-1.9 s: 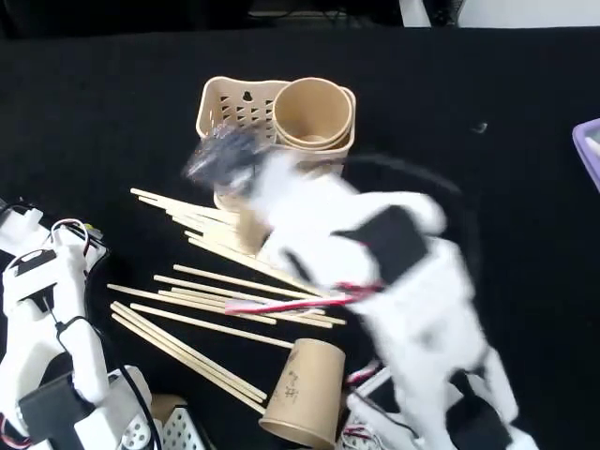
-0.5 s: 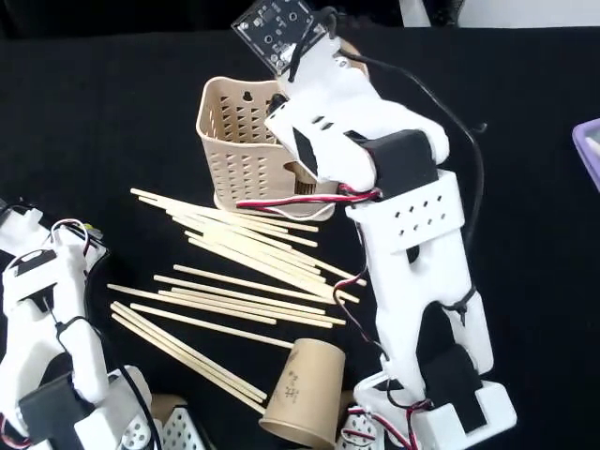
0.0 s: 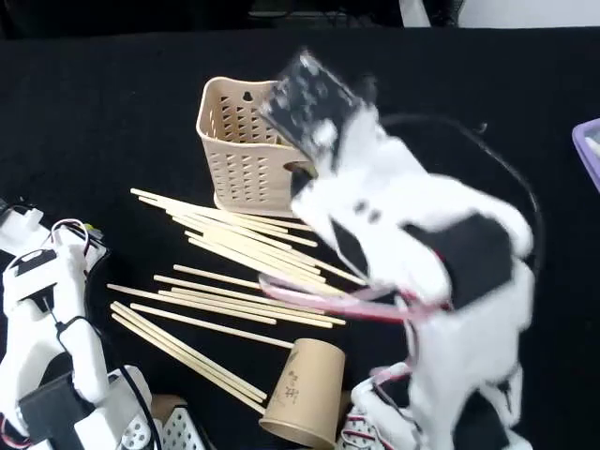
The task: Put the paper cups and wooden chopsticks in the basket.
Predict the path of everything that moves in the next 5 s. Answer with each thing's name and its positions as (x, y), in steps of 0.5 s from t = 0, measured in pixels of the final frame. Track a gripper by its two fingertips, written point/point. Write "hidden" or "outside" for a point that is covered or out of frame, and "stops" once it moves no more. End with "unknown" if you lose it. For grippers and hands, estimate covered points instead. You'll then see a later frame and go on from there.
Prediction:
brown paper cup: (306, 394) (306, 394) (306, 395) (316, 389) (330, 374) (336, 367) (342, 360) (360, 350) (399, 335) (430, 327) (450, 332)
left gripper: (73, 266)/(84, 268) (73, 266)/(84, 268) (64, 272)/(75, 273) (53, 278)/(65, 279) stops
right gripper: (298, 172)/(330, 157) (281, 361)/(298, 330) (287, 394)/(306, 356) (298, 388)/(319, 353) (308, 363)/(330, 337) (313, 360)/(333, 336) (318, 358)/(337, 335) (341, 348)/(360, 329) (389, 326)/(410, 317) (430, 314)/(450, 312) (460, 316)/(475, 317)

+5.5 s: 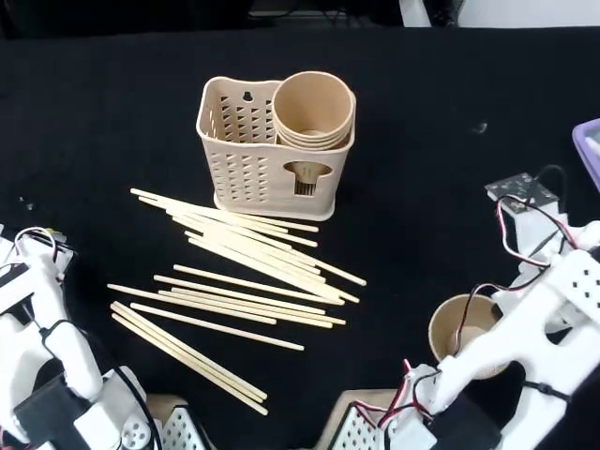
brown paper cup: (471, 337) (431, 245) (365, 126) (332, 88) (320, 98) (313, 107) stops
wooden chopstick: (189, 364) (189, 364) (189, 364) (189, 364) (189, 364) (189, 364) (189, 364) (189, 364) (190, 363) (193, 354) (199, 337)
wooden chopstick: (187, 353) (187, 353) (187, 353) (187, 353) (187, 353) (187, 353) (187, 353) (187, 353) (188, 352) (194, 345) (202, 333)
wooden chopstick: (190, 350) (190, 350) (190, 350) (190, 350) (190, 350) (190, 350) (190, 350) (190, 350) (192, 348) (204, 332) (231, 304)
wooden chopstick: (217, 326) (217, 326) (217, 326) (217, 326) (217, 326) (217, 326) (217, 326) (217, 326) (217, 326) (219, 321) (224, 312)
left gripper: (53, 277)/(65, 278) (57, 274)/(69, 275) (67, 269)/(78, 270) (71, 266)/(82, 268) (71, 266)/(82, 268) (71, 266)/(82, 268) (68, 268)/(80, 270) (50, 283)/(61, 284) (45, 286)/(57, 287) stops
right gripper: (489, 319)/(499, 323) (455, 232)/(465, 232) (401, 114)/(413, 111) (369, 75)/(385, 73) (351, 87)/(369, 86) (339, 95)/(366, 95) (261, 255)/(285, 234) (227, 354)/(248, 319) (219, 369)/(237, 331) (224, 352)/(238, 322) (241, 320)/(249, 306)

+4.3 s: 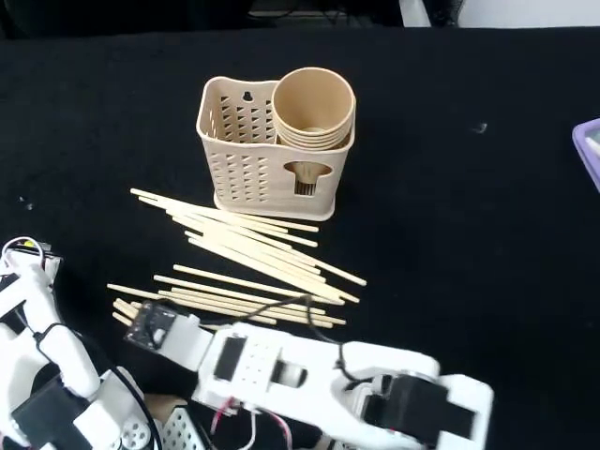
wooden chopstick: (190, 362) (197, 342) (199, 337) (199, 337) (199, 337) (199, 337) (200, 336) (201, 339) (202, 343) stops
wooden chopstick: (189, 351) (200, 336) (202, 333) (202, 333) (202, 333) (202, 331) (202, 329) (200, 323) (198, 316) (195, 232) (210, 82)
wooden chopstick: (193, 346) (221, 311) (242, 304) (261, 305) (280, 306) stops
wooden chopstick: (217, 325) (222, 314) (225, 314) (227, 317) (230, 321) (231, 324) (232, 327) (238, 339) (244, 353) stops
wooden chopstick: (191, 304) (191, 304) (191, 304) (191, 304) (191, 305) (190, 307) (188, 310) (184, 305) (180, 299) (178, 205) (199, 54)
right gripper: (216, 369)/(232, 330) (237, 327)/(247, 310) (237, 325)/(248, 306) (231, 334)/(246, 307) (225, 342)/(244, 307) (222, 340)/(238, 313) (220, 339)/(232, 318) (219, 334)/(228, 319) (219, 329)/(224, 320) (214, 249)/(220, 241) (195, 81)/(208, 71)

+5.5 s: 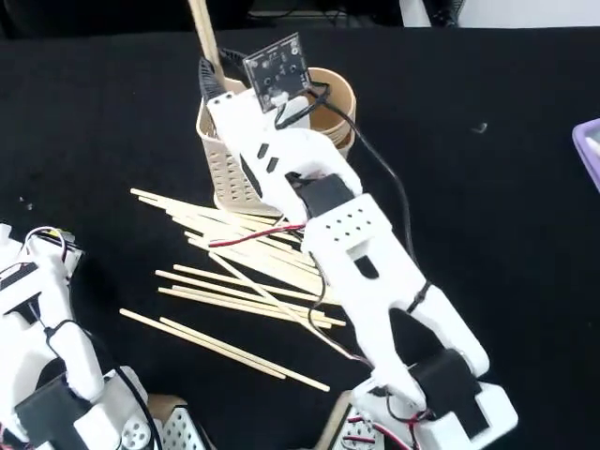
wooden chopstick: (221, 77) (235, 106) (249, 134) (261, 157) stops
wooden chopstick: (280, 306) (280, 306) (280, 306) (279, 305) (273, 302) (266, 299) (265, 300) (259, 291) (251, 286) (238, 274) (212, 306)
wooden chopstick: (214, 54) (231, 80) (248, 105) (262, 126) stops
wooden chopstick: (245, 308) (245, 308) (245, 308) (244, 308) (240, 307) (238, 306) (244, 314) (230, 301) (222, 269) (195, 208) (174, 149)
wooden chopstick: (258, 306) (258, 306) (258, 306) (257, 305) (255, 304) (254, 302) (257, 306) (255, 299) (251, 291) (246, 289) (244, 295)
wooden chopstick: (240, 293) (240, 293) (240, 293) (237, 295) (224, 300) (226, 299) (241, 308) (225, 294) (216, 261) (190, 201) (171, 139)
wooden chopstick: (258, 285) (258, 285) (258, 285) (257, 286) (253, 289) (246, 290) (248, 295) (241, 286) (236, 267) (229, 242) (220, 268)
right gripper: (204, 62)/(219, 50) (216, 152)/(231, 134) (227, 243)/(243, 218) (236, 314)/(251, 287) (235, 309)/(243, 295) (238, 310)/(245, 297) (245, 316)/(251, 304) (235, 304)/(240, 293) (226, 274)/(232, 264) (206, 221)/(213, 212) (174, 157)/(186, 146)

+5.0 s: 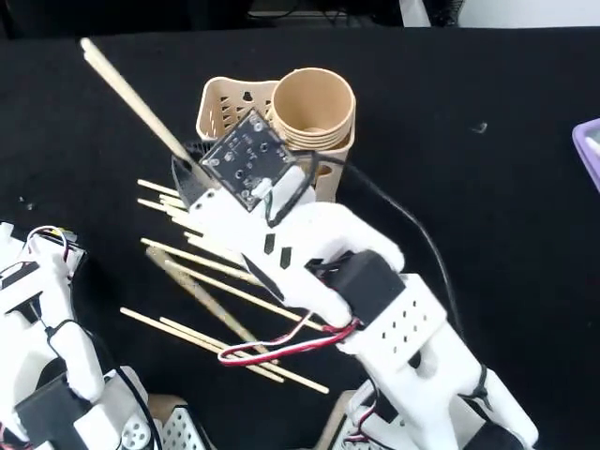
wooden chopstick: (202, 344) (202, 344) (202, 344) (202, 344) (202, 344) (202, 344) (202, 344) (205, 333) (208, 320) (211, 307) (217, 311)
wooden chopstick: (212, 306) (203, 315) (203, 315) (203, 315) (203, 315) (203, 315) (203, 315) (210, 314) (217, 312) (225, 310) (232, 314)
wooden chopstick: (245, 354) (245, 354) (245, 354) (245, 354) (245, 354) (245, 354) (245, 354) (252, 354) (262, 353) (271, 352) (271, 351)
wooden chopstick: (174, 149) (232, 47) (220, 67) (229, 121) stops
wooden chopstick: (171, 139) (235, 43) (226, 66) (235, 120) stops
right gripper: (174, 157)/(186, 146) (224, 34)/(240, 28) (210, 62)/(228, 52) (217, 105)/(242, 90) (224, 287)/(245, 260) (223, 355)/(242, 322) (224, 368)/(240, 335) (230, 359)/(242, 333) (237, 344)/(246, 324) (244, 328)/(250, 316) (241, 326)/(251, 309)

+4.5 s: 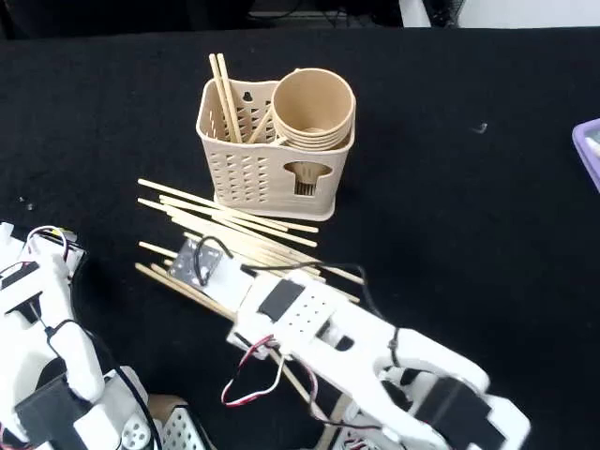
wooden chopstick: (211, 307) (217, 311) (221, 314) (221, 314) (221, 314) (221, 313) (221, 307) (221, 307) (229, 295) (215, 300) (210, 307)
wooden chopstick: (225, 310) (232, 314) (238, 317) (238, 317) (238, 317) (238, 316) (237, 309) (235, 306) (229, 298) (241, 308) (254, 318)
wooden chopstick: (271, 352) (271, 351) (270, 354) (264, 364) (265, 351) (267, 353) (268, 356) stops
right gripper: (244, 328)/(250, 316) (241, 326)/(251, 309) (237, 328)/(249, 305) (227, 341)/(241, 313) (227, 335)/(238, 313) (228, 332)/(239, 312) (229, 321)/(238, 304) (225, 311)/(233, 297) (223, 301)/(230, 290) (232, 310)/(239, 297) (238, 316)/(246, 300)

